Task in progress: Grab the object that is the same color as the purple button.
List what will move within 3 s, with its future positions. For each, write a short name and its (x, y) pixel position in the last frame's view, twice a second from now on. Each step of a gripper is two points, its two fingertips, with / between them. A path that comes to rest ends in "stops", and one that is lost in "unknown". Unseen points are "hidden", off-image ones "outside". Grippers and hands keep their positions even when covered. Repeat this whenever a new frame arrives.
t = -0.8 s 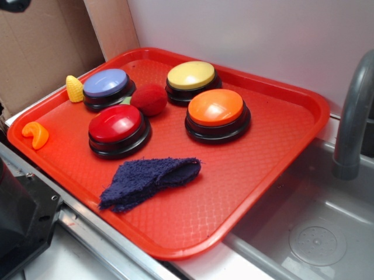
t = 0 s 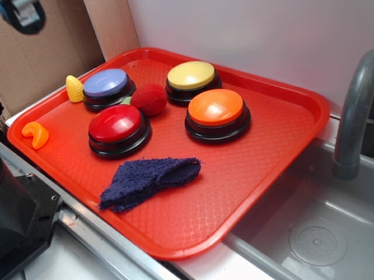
robot's right gripper: (22, 13)/(42, 27) (82, 47)/(96, 70) (127, 85)/(140, 115) (153, 129)/(164, 162) (162, 154)/(173, 192) (164, 167)/(174, 195) (163, 170)/(172, 188)

